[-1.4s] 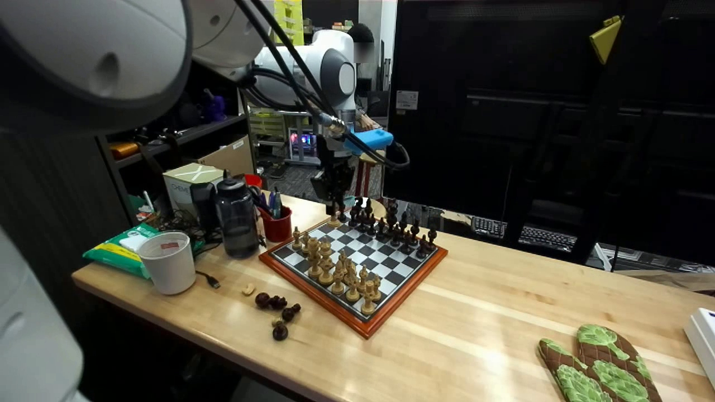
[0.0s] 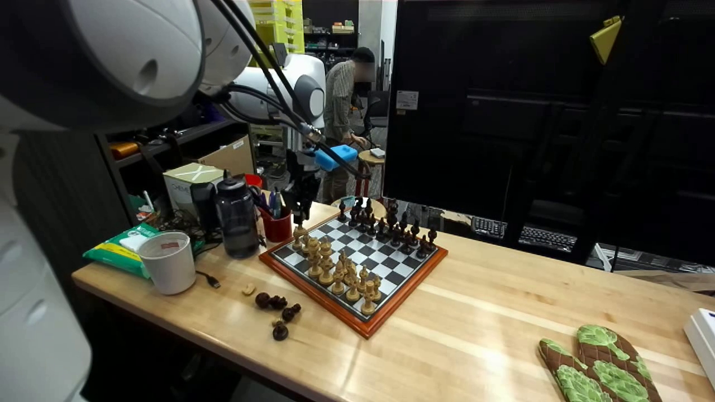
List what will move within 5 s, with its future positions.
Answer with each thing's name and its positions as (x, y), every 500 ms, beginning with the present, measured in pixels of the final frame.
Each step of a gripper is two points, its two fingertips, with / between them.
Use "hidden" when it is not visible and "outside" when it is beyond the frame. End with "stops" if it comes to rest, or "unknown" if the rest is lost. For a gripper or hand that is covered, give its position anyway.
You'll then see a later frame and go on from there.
light wooden chess piece: (298, 230) (298, 236) (298, 241) (298, 245) (298, 248) (298, 251) (299, 254) (302, 256) stops
gripper: (305, 220)/(300, 224) (303, 230)/(297, 234) (304, 236)/(299, 240) (304, 238)/(299, 243) (303, 241)/(298, 246) (303, 245)/(298, 250) (302, 247)/(298, 252) (306, 247)/(302, 252) (307, 248)/(303, 253) stops

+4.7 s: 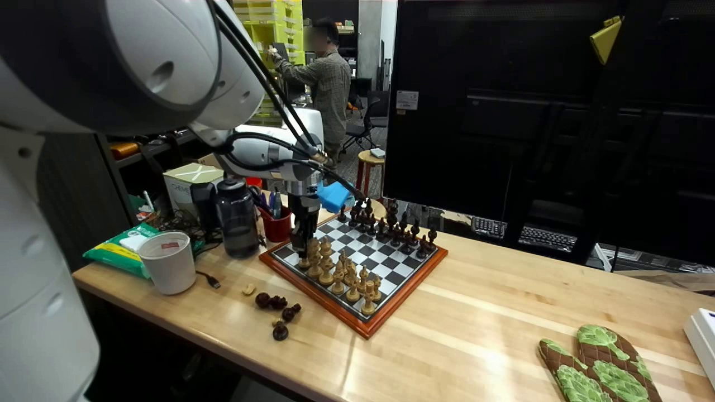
gripper: (308, 252)/(304, 257) (309, 250)/(304, 259) (309, 252)/(305, 258) (311, 251)/(306, 259) (310, 250)/(305, 258) (309, 247)/(305, 255) (306, 234)/(302, 242) (313, 183)/(302, 193) (355, 162)/(330, 173) (360, 175)/(326, 184) (361, 179)/(327, 188)

